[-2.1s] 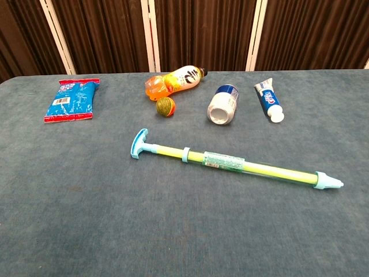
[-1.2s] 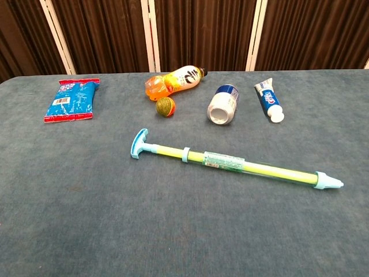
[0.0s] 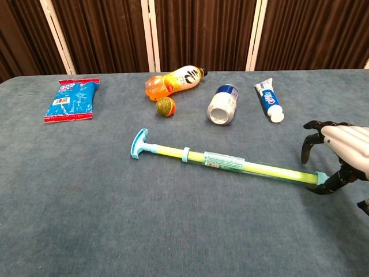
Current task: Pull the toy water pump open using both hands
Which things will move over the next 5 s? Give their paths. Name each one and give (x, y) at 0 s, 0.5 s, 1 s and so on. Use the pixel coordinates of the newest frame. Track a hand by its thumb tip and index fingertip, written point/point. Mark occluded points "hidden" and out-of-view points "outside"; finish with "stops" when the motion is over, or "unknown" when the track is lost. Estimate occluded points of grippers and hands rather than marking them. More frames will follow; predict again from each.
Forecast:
blue and yellow toy water pump: (237, 164) (237, 164) (240, 167) (246, 175) (244, 194) (226, 199) (214, 200) (203, 187) (199, 178) stops
left robot hand: outside outside outside outside outside outside (12, 170)/(37, 126) (62, 190)/(86, 148) (94, 182)/(110, 148) (103, 169)/(111, 145) (109, 174)/(115, 152)
right robot hand: (307, 188)/(304, 163) (301, 188)/(301, 170) (303, 191)/(305, 174) (311, 199)/(313, 182) (318, 218)/(316, 199) (300, 224)/(299, 204) (287, 226)/(287, 206) (274, 209)/(274, 190) (270, 195)/(270, 177) (269, 196)/(270, 178) (268, 193)/(269, 175)

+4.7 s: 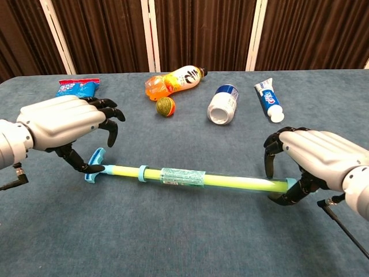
blue and yellow toy water pump: (198, 178) (197, 175) (201, 172) (204, 171) (207, 171) (213, 160) (218, 152) (227, 143) (232, 132) (238, 125) (243, 122)
left robot hand: (104, 168)/(110, 146) (112, 178)/(118, 156) (112, 178)/(115, 158) (111, 178)/(113, 160) (114, 170)/(109, 159) (110, 164)/(105, 155) (98, 164)/(94, 154) (87, 162)/(84, 151) (76, 153)/(73, 143) (70, 149)/(67, 139) (68, 148)/(64, 138)
right robot hand: (268, 196)/(270, 178) (268, 192)/(269, 173) (271, 189)/(272, 171) (274, 186)/(276, 168) (278, 189)/(280, 171) (290, 171)/(291, 155) (312, 157)/(314, 140) (337, 143)/(340, 126) (357, 130)/(360, 113) outside outside

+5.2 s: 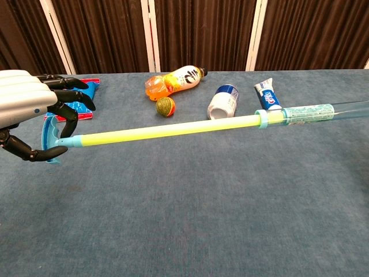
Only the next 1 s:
blue and yellow toy water pump: (245, 121) (239, 139) (234, 147)
left robot hand: (67, 148)/(63, 138) (50, 169)/(86, 116) (28, 172)/(68, 103)

